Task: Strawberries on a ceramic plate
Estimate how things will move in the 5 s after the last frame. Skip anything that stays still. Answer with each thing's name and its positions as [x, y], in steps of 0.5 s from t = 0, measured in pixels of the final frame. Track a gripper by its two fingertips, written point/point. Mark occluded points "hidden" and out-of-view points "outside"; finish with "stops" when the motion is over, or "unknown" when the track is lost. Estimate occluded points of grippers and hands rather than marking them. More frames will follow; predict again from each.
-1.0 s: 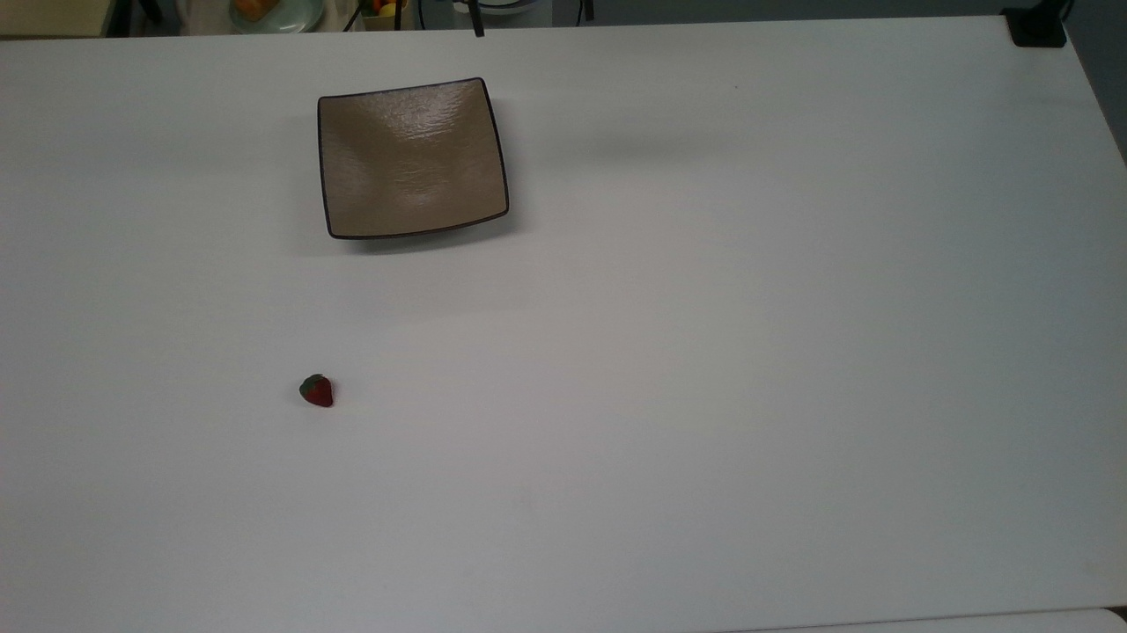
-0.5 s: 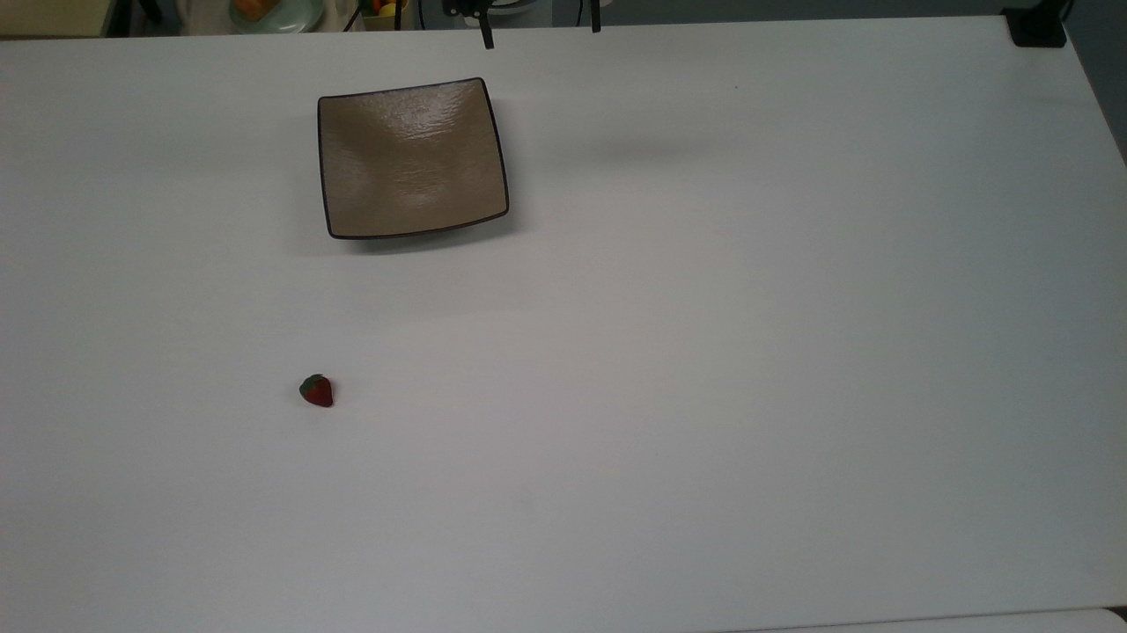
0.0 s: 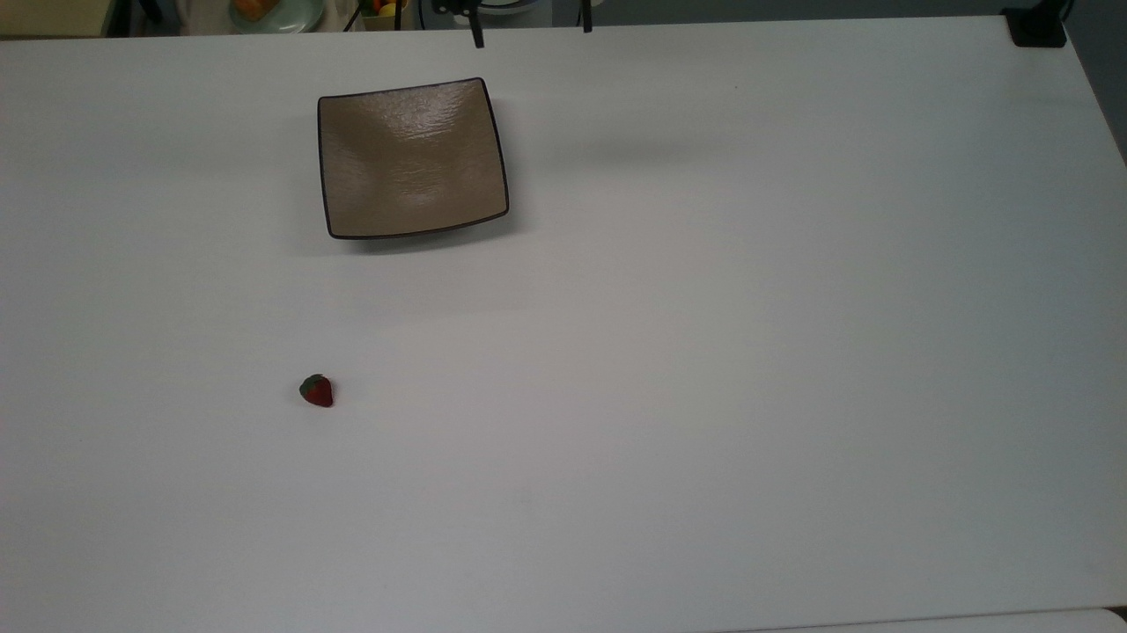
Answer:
red strawberry: [317, 390] [317, 390] [317, 390] [317, 390] [317, 390] [317, 390] [316, 389] [311, 371] [330, 249] [393, 139] [425, 125]
gripper: [483, 40]/[581, 27] [373, 99]/[469, 99] [283, 237]/[374, 249] [263, 321]/[348, 336] [269, 362]/[350, 377] [277, 385]/[348, 399] [300, 398]/[327, 404] [293, 380]/[321, 385] [314, 256]/[343, 260] [385, 143]/[414, 142] [415, 141]/[441, 138]

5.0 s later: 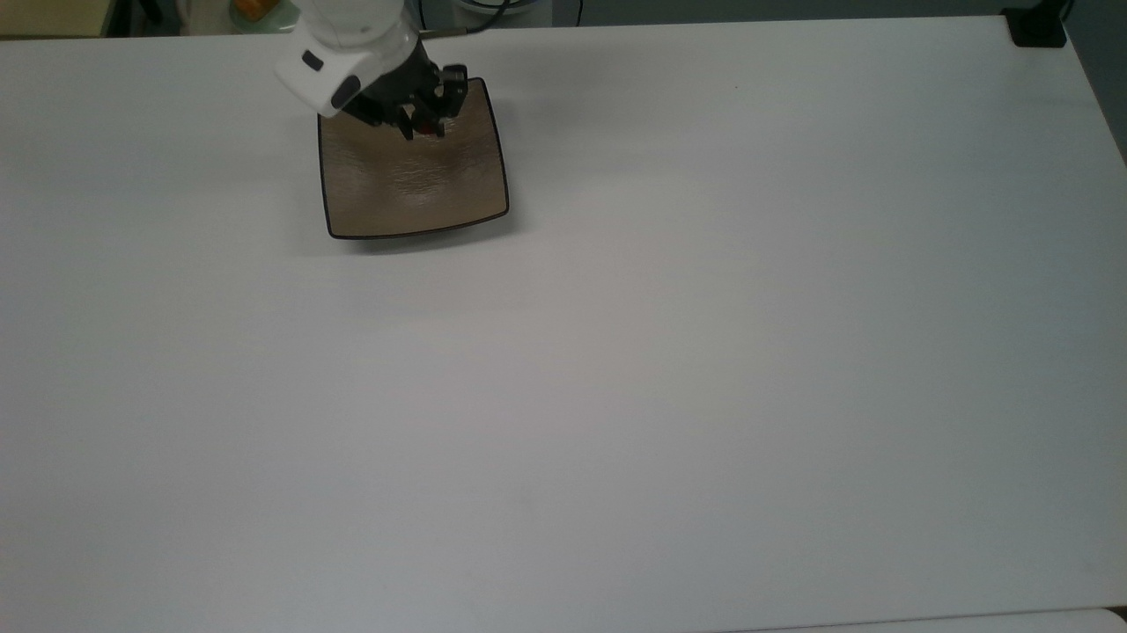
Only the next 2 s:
red strawberry: [424, 123] [435, 157] [433, 173] [421, 181] [437, 165]
gripper: [415, 137]/[441, 134] [416, 170]/[442, 167] [384, 162]/[459, 152] [391, 84]/[482, 71] [467, 8]/outside

